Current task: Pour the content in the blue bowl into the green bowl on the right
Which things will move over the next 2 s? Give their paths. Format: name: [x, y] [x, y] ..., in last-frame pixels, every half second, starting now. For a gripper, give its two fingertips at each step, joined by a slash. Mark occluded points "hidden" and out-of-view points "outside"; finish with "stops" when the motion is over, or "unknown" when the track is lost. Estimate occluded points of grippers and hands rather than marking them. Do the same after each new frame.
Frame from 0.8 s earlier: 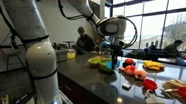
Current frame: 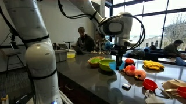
translucent blue bowl: [117, 66] [117, 66] [117, 66] [117, 76] [115, 81]
gripper: [117, 70]/[117, 70] [117, 70]/[117, 70] [117, 70]/[117, 70] [117, 71]/[116, 69] [115, 74]/[114, 69]

